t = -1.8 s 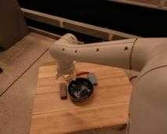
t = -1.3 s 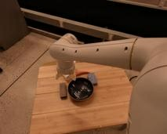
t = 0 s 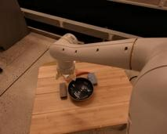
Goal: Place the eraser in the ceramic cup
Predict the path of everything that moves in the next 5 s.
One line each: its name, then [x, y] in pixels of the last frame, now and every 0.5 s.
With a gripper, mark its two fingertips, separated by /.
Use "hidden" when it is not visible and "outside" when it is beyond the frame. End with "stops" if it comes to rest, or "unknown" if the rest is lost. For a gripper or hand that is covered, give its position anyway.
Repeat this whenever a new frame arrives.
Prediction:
robot's right gripper: [59, 79]/[76, 79] [59, 79]/[76, 79] [56, 76]/[73, 74] [51, 79]/[67, 74] [50, 77]/[65, 73] [51, 79]/[66, 75] [45, 81]/[60, 75] [46, 87]/[60, 81] [46, 90]/[60, 84] [47, 94]/[60, 88] [50, 91]/[63, 86]

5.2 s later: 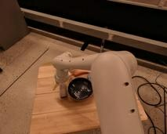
dark rectangular eraser: [63, 90] [63, 90] [63, 90] [63, 90] [63, 90] [64, 90] [62, 91] [61, 92] [57, 85] [58, 76] [58, 74]
robot's right gripper: [53, 90]/[66, 86] [54, 90]/[67, 86] [56, 91]/[69, 86] [54, 93]/[66, 88] [51, 95]/[64, 89] [52, 95]/[65, 89] [54, 98]/[66, 92] [59, 94]/[62, 93] [57, 85]/[58, 84] [58, 75]/[59, 75] [57, 75]/[58, 74]

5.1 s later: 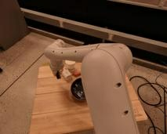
dark rectangular eraser: [58, 74] [65, 65] [69, 59] [70, 57] [70, 54] [69, 55] [69, 56] [69, 56] [70, 57] stops
robot's right gripper: [58, 74]/[59, 73] [65, 65]/[66, 65] [68, 59]/[69, 59] [69, 58]/[70, 57] [70, 54]/[71, 54] [68, 55]/[69, 55] [67, 56]/[68, 56] [68, 56]/[69, 56] [68, 57]/[69, 57] [68, 57]/[68, 57] [67, 58]/[71, 57]

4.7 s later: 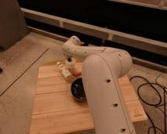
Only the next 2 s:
robot's right gripper: [67, 58]/[69, 57] [67, 59]/[71, 57] [67, 60]/[71, 58] [64, 61]/[74, 57] [63, 61]/[75, 56]

